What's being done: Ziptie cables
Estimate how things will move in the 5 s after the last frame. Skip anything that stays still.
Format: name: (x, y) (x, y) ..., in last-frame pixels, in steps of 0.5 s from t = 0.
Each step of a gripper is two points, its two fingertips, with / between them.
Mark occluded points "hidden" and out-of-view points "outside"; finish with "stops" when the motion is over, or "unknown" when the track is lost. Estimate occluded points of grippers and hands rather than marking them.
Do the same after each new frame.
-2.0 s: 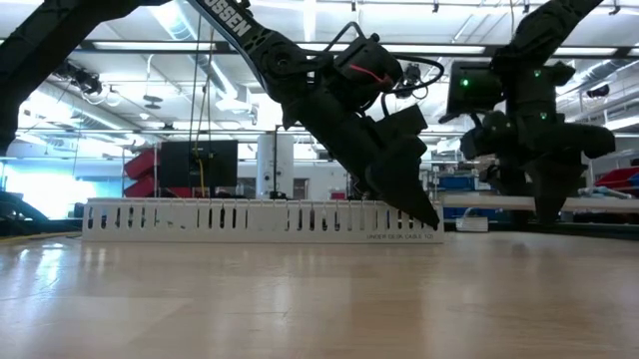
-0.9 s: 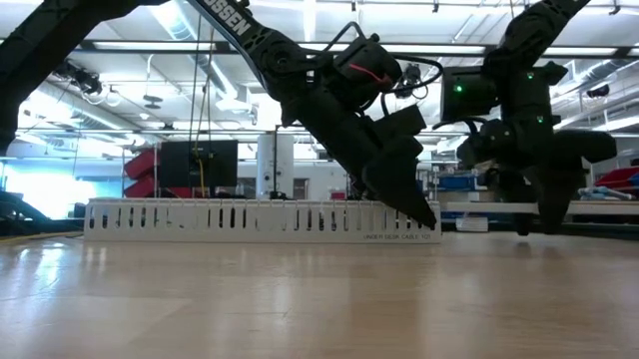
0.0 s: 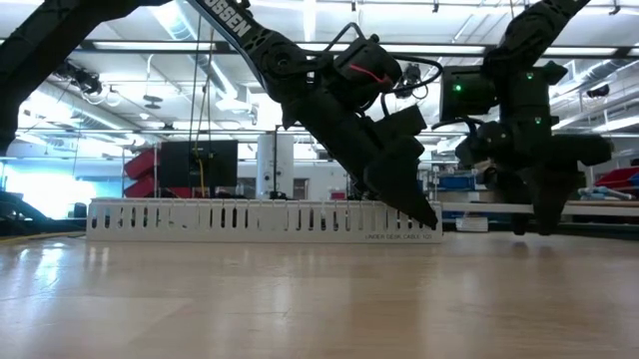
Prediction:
robot's left gripper: (421, 220)/(433, 223) (421, 220)/(434, 222) (421, 220)/(434, 223) (422, 220)/(434, 222) (422, 220)/(435, 222) (422, 221)/(434, 223) (421, 222)/(433, 223) (422, 221)/(435, 222) (424, 220)/(436, 221) (427, 215)/(441, 217) (403, 221)/(415, 224)

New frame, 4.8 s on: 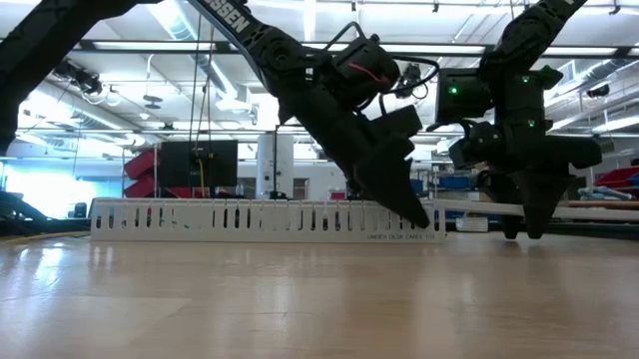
long white duct cover: (578, 212) (578, 212) (578, 212) (577, 212) (576, 211) (574, 210) (573, 209) (567, 205) stops
robot's left gripper: (415, 222)/(428, 225) (385, 236)/(391, 238) (354, 238)/(361, 242) (363, 232)/(370, 236) (363, 229)/(374, 231) (363, 230)/(374, 231) (367, 229)/(380, 229) (365, 230)/(377, 230) (365, 229)/(376, 230) (369, 227)/(381, 227) (367, 230)/(376, 231)
robot's right gripper: (540, 238)/(517, 240) (542, 238)/(520, 240) (542, 238)/(519, 241) (538, 238)/(516, 240) (532, 236)/(511, 237) (528, 236)/(508, 236) (527, 235)/(507, 236) (522, 232)/(503, 233) (518, 230)/(499, 232) stops

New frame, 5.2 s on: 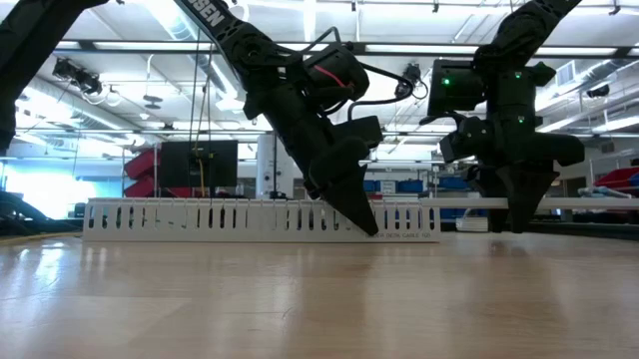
white slotted cable duct: (262, 220) (264, 220) (268, 218) (273, 220) (273, 220) (270, 220) (269, 219) (271, 219) (275, 219) stops
robot's left gripper: (366, 231)/(374, 232) (367, 230)/(376, 231) (369, 227)/(377, 228) (377, 231)/(387, 231) (382, 230)/(392, 230) (391, 221)/(401, 221) (382, 229)/(391, 230) (388, 225)/(396, 226) (391, 222)/(399, 224) (393, 221)/(401, 223) (396, 229)/(406, 230)

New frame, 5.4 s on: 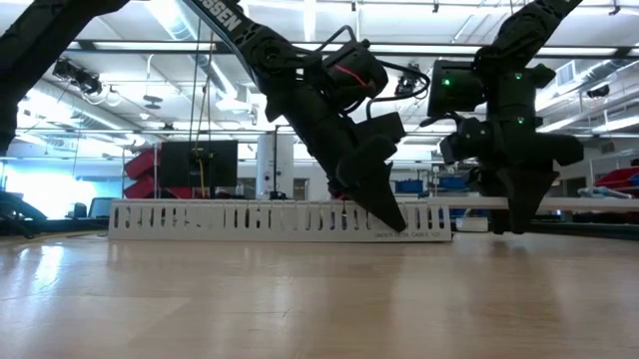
robot's left gripper: (394, 228)/(404, 229) (393, 229)/(403, 230) (407, 224)/(418, 220) (404, 224)/(415, 222) (404, 224)/(414, 222) (409, 218)/(420, 217) (411, 214)/(424, 211) (380, 226)/(387, 226) (375, 233)/(383, 237) (380, 231)/(389, 234) (380, 231)/(388, 234)

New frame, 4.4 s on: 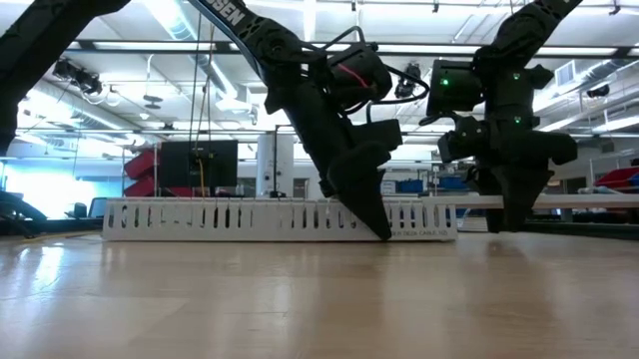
robot's left gripper: (379, 232)/(388, 235) (379, 231)/(388, 234) (378, 232)/(386, 235) (381, 229)/(390, 232) (396, 219)/(408, 219) (395, 220)/(405, 221) (402, 216)/(412, 216) (398, 215)/(409, 218) (393, 215)/(407, 220) (394, 206)/(406, 209) (384, 210)/(392, 210)

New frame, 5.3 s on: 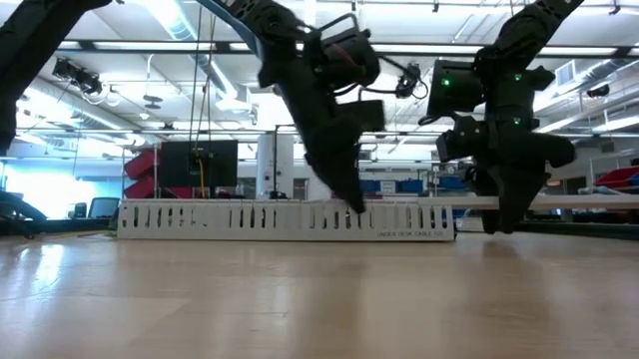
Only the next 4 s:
robot's left gripper: (361, 208)/(366, 209) (293, 215)/(295, 218) (290, 225)/(293, 230) (292, 225)/(296, 228) (302, 221)/(306, 222) (320, 222)/(326, 222) (372, 216)/(383, 217) (395, 214)/(410, 215) (399, 210)/(412, 211)

